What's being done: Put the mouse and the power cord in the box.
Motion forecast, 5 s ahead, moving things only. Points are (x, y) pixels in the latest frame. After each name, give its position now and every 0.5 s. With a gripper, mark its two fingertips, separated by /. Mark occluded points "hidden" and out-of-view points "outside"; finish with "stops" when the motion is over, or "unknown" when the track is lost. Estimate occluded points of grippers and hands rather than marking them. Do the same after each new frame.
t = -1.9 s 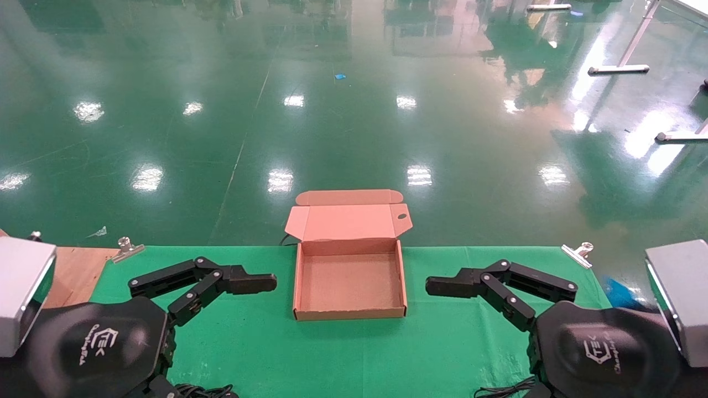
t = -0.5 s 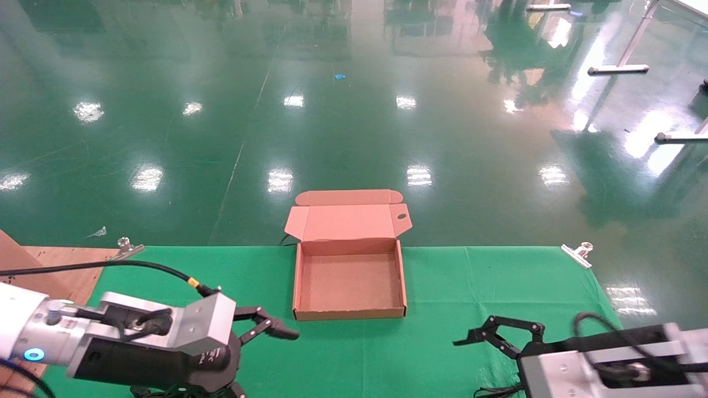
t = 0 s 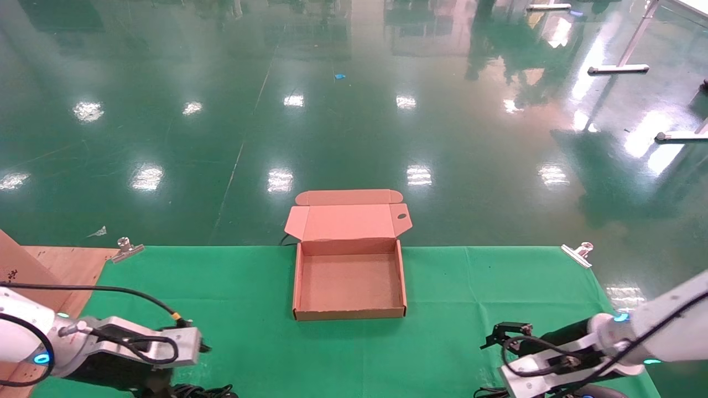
black power cord: (190, 396) (190, 396) (190, 396) (190, 396) (190, 396) (192, 397) (196, 397) (209, 381) (247, 319) (290, 247) (301, 239)
black wired mouse: (592, 396) (592, 396) (592, 396) (592, 396) (592, 396) (592, 396) (592, 397) (570, 383) (501, 334) (459, 281) (454, 268)
robot's left gripper: outside/(214, 355) outside/(185, 362) outside/(192, 367) outside/(190, 376) outside/(191, 386) outside/(195, 397) outside (209, 393)/(213, 381) (254, 321)/(258, 309) (293, 250)/(298, 240) (301, 245)/(306, 235)
robot's right gripper: outside/(487, 360) outside/(494, 366) outside/(501, 371) outside/(502, 376) outside/(501, 381) outside/(505, 394) outside (506, 373)/(504, 369) (480, 301)/(478, 298) (445, 244)/(443, 241) (438, 239)/(436, 235)

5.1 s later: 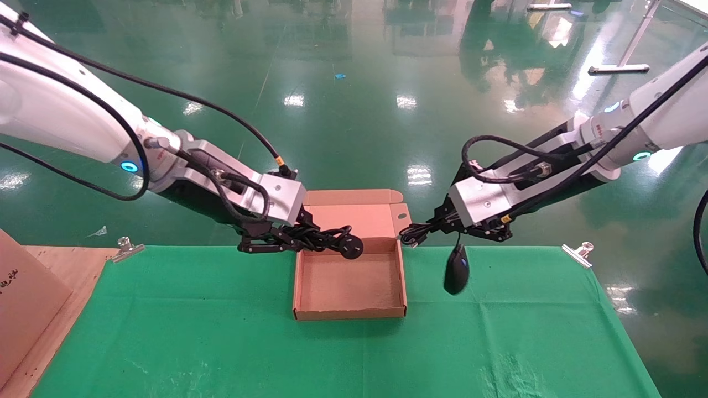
black power cord: (302, 241) (297, 260) (341, 239) (352, 245) (356, 266) (353, 279) stops
black wired mouse: (455, 268) (441, 269) (457, 301) (487, 307) (454, 308) (424, 287) (392, 280) (361, 283) (362, 299) (358, 299) (353, 298)
robot's left gripper: (301, 246)/(305, 236) (299, 247)/(304, 239) (340, 240)/(343, 232) (354, 251)/(355, 243) (354, 253)/(356, 240) (343, 230)/(341, 204) (299, 224)/(292, 186) (270, 247)/(262, 205) (261, 262)/(252, 223) (268, 266)/(259, 227) (281, 262)/(268, 223)
robot's right gripper: (438, 239)/(436, 235) (446, 244)/(444, 241) (457, 265)/(455, 262) (464, 280)/(463, 276) (457, 282)/(455, 278) (430, 265)/(428, 261) (376, 249)/(375, 246) (349, 258)/(348, 255) (366, 277)/(365, 275) (369, 280)/(366, 273) (364, 303)/(359, 282)

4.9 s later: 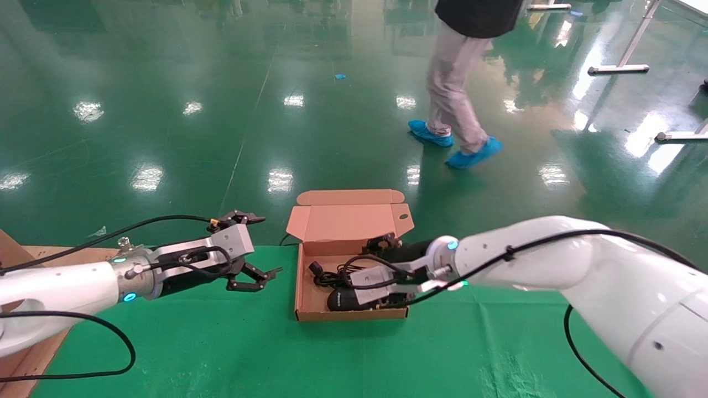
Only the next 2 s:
robot's left gripper: (277, 263)/(265, 224) (295, 255)/(277, 214) (297, 258)/(277, 209) (284, 301)/(271, 233) unknown
robot's right gripper: (367, 295)/(362, 278) (352, 332)/(353, 292) (351, 343)/(362, 289) (380, 357)/(392, 288) unknown

